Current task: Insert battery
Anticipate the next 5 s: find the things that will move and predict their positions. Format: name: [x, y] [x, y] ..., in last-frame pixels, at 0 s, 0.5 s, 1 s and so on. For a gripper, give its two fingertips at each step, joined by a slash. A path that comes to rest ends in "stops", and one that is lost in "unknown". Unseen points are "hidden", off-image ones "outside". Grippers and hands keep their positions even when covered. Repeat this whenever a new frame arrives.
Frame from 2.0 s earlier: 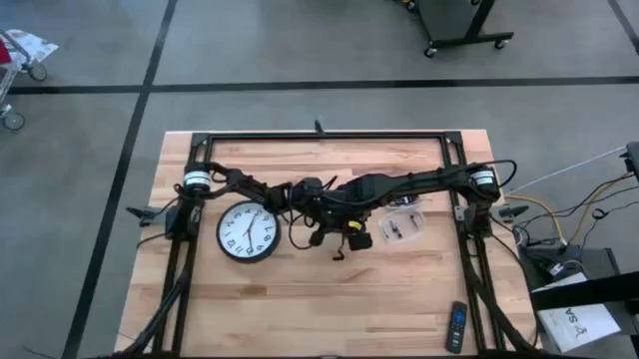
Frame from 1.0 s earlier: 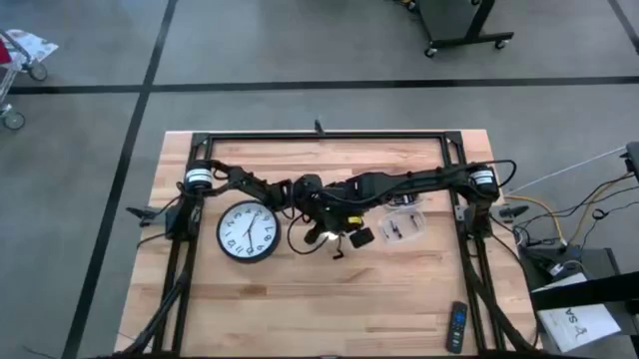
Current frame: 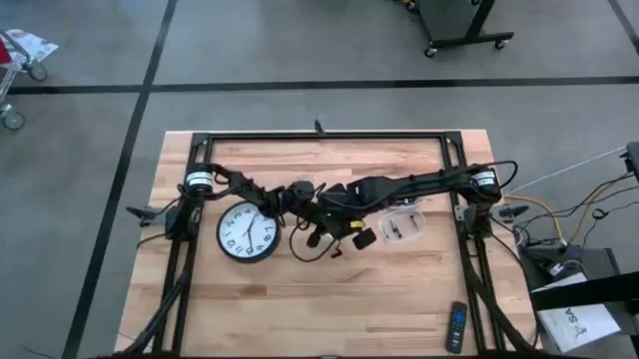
right gripper: [338, 228]/[333, 221] [338, 228]/[333, 221] [338, 227]/[333, 220] [340, 227]/[334, 220] [340, 228]/[334, 221] [340, 228]/[334, 221] [341, 229]/[335, 222] [341, 231]/[337, 223] [339, 231]/[340, 224] [338, 230]/[344, 225] [338, 227]/[347, 226]

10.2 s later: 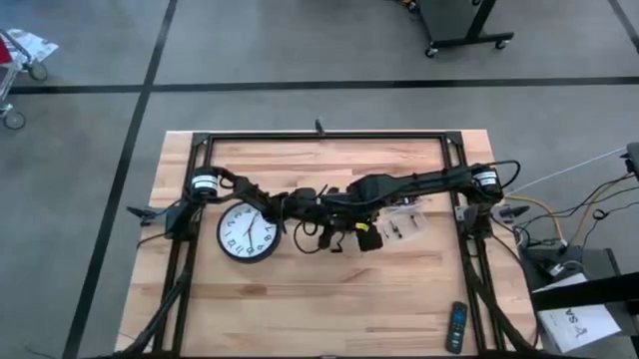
left gripper: [342, 230]/[345, 222] [342, 230]/[345, 222] [342, 230]/[345, 222] [341, 235]/[344, 227] [339, 239]/[343, 232] [337, 242]/[342, 235] [337, 242]/[342, 235] [337, 242]/[342, 235] [336, 242]/[341, 235] stops
right gripper: [344, 232]/[342, 218] [341, 229]/[342, 220] [341, 229]/[342, 221] [342, 233]/[341, 225] [343, 236]/[339, 229] [343, 239]/[337, 232] [343, 240]/[337, 233] [343, 240]/[337, 233] [342, 241]/[335, 234] stops

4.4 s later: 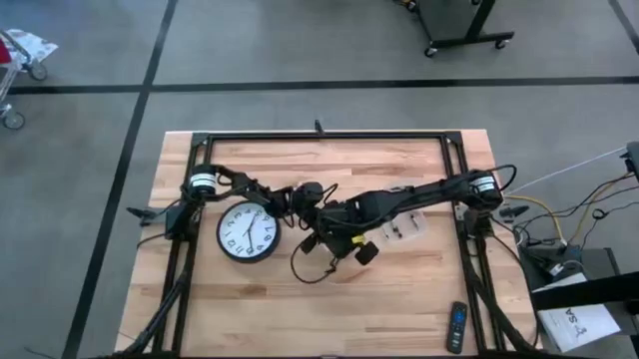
right gripper: [338, 242]/[332, 234] [338, 243]/[331, 234] [337, 244]/[330, 234] [336, 245]/[329, 234] [337, 245]/[334, 231] [338, 245]/[338, 228] [338, 244]/[342, 225] [336, 243]/[340, 225] [334, 241]/[338, 224] [335, 238]/[335, 227] [334, 233]/[332, 225]

